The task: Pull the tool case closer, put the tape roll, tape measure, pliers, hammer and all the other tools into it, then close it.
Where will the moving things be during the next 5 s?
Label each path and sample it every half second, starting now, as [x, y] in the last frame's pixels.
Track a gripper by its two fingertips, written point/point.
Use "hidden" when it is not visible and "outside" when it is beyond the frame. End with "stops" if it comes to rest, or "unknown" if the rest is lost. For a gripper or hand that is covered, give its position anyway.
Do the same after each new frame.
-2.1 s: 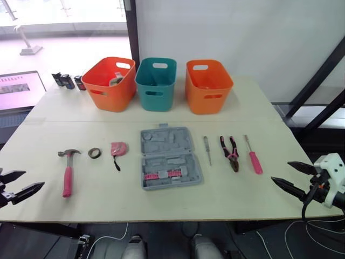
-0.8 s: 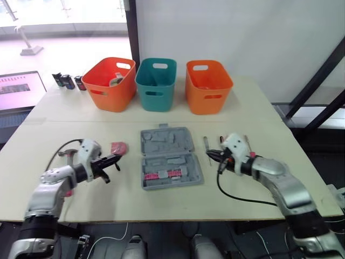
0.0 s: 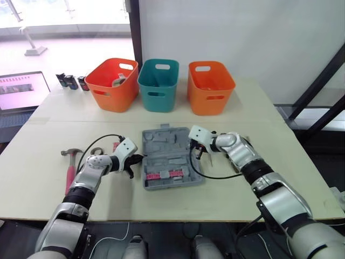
grey tool case: [171, 158] [168, 159] [164, 163] [162, 183] [158, 194] [158, 198] [167, 199] [176, 200] [180, 200] stops
thin grey tester screwdriver: [209, 151] hidden [218, 151] [218, 151] [218, 151] [218, 151] [223, 152] [227, 153] stops
left gripper: [143, 156]/[143, 158] [139, 157]/[140, 159] [140, 160]/[141, 161] [135, 178]/[136, 179] [130, 187]/[131, 189] [131, 190]/[132, 192] [139, 190]/[140, 192] [148, 190]/[148, 192] [151, 190]/[152, 192] [142, 191]/[142, 192] [117, 191]/[117, 193]
right gripper: [190, 145]/[190, 147] [197, 147]/[197, 149] [189, 155]/[189, 158] [189, 176]/[189, 179] [187, 185]/[187, 187] [187, 187]/[187, 189] [196, 189]/[196, 192] [205, 192]/[204, 194] [208, 193]/[207, 195] [215, 191]/[215, 194] [235, 188]/[234, 191]

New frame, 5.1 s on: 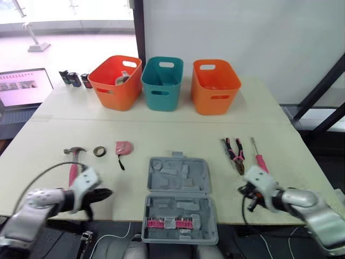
black tape roll: [99, 152] [97, 153] [95, 154] [96, 153] [94, 154] [95, 153] [93, 155] [98, 147] [131, 146] [147, 155] [154, 164]
left gripper: [112, 191]/[112, 193] [16, 185]/[34, 194] [23, 192]/[42, 202] [72, 151]/[84, 165] [94, 151]/[98, 168] [99, 152]/[103, 168] [97, 155]/[99, 161] [102, 149]/[104, 152] [132, 148]/[133, 153] [147, 156]/[147, 161] [156, 164]/[154, 169]
right gripper: [239, 188]/[238, 190] [307, 173]/[289, 187] [320, 176]/[299, 189] [225, 148]/[216, 173] [195, 147]/[187, 174] [201, 151]/[191, 175] [202, 150]/[192, 174] [203, 150]/[191, 174] [202, 150]/[191, 173] stops

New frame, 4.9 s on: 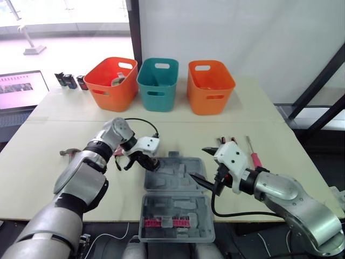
left gripper: [156, 164]/[154, 169] [156, 165]/[153, 169] [156, 164]/[153, 169] [156, 155]/[155, 163] [156, 147]/[157, 156] [157, 149]/[158, 159] [158, 155]/[158, 165] [156, 157]/[155, 167] [141, 149]/[143, 158] [92, 162]/[100, 172] [20, 189]/[37, 200]
right gripper: [202, 149]/[189, 173] [201, 148]/[189, 173] [201, 149]/[188, 174] [202, 150]/[189, 175] [203, 151]/[190, 176] [204, 152]/[191, 176] [205, 153]/[192, 177] [209, 153]/[195, 176] [225, 149]/[209, 168] [255, 156]/[237, 172] [294, 169]/[274, 183]

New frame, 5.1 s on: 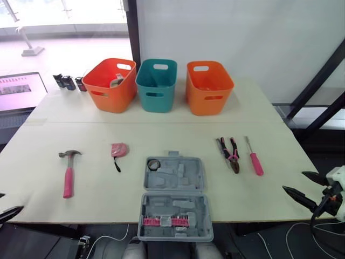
pink tape measure: [119, 150] [122, 149] [122, 149] [125, 148] [123, 151] [120, 185] [118, 195] [118, 194] [117, 194] [121, 190] [132, 180]
left gripper: [5, 194]/[24, 206] [79, 166]/[99, 172] [117, 157]/[125, 158] [114, 155]/[116, 159] [118, 163]/[120, 164] [115, 202]/[117, 203] [105, 205]/[110, 211] [101, 182]/[109, 205] [110, 181]/[108, 206] [122, 178]/[119, 201] [132, 169]/[129, 192]
right gripper: [301, 172]/[282, 186] [230, 147]/[217, 169] [190, 149]/[182, 176] [191, 147]/[183, 174] [195, 152]/[185, 176] [199, 153]/[190, 178] [201, 153]/[192, 178] [206, 154]/[198, 180] [208, 156]/[202, 183] [205, 159]/[197, 184] [197, 161]/[188, 182]

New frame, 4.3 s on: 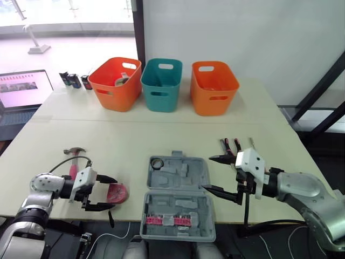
pink tape measure: [117, 194] [128, 184] [138, 175] [147, 171] [156, 171] [168, 173] [191, 183] [214, 192] [228, 198] [228, 197] [226, 197]
left gripper: [118, 182]/[115, 205] [128, 172]/[125, 196] [138, 163]/[134, 186] [147, 159]/[144, 183] [156, 159]/[153, 183] [161, 160]/[158, 186] [153, 165]/[150, 193] [145, 171]/[142, 201] [140, 174]/[138, 205] stops
right gripper: [209, 158]/[201, 186] [200, 160]/[192, 183] [192, 162]/[182, 180] [183, 164]/[175, 177] [174, 167]/[169, 174] [171, 171]/[169, 172] [192, 179]/[189, 180] [212, 188]/[209, 187] [225, 191]/[224, 198] [226, 187]/[231, 216] [225, 187]/[227, 213]

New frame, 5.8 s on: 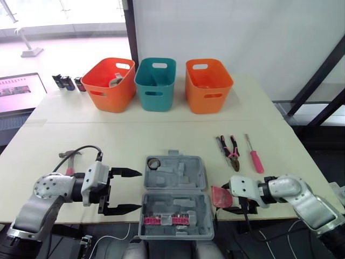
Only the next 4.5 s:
pink tape measure: [222, 197] [199, 158] [195, 163] [194, 166] [193, 167] [192, 166] [191, 166] [191, 166] [191, 167] [189, 169]
left gripper: [142, 174]/[142, 206] [140, 170]/[141, 200] stops
right gripper: [222, 187]/[222, 208] [198, 151]/[198, 167] [195, 157]/[196, 171] [194, 160]/[195, 173] [192, 159]/[192, 174] [188, 157]/[191, 168] [189, 158]/[190, 165] [192, 161]/[191, 167] [194, 164]/[192, 170] [191, 166]/[190, 172]

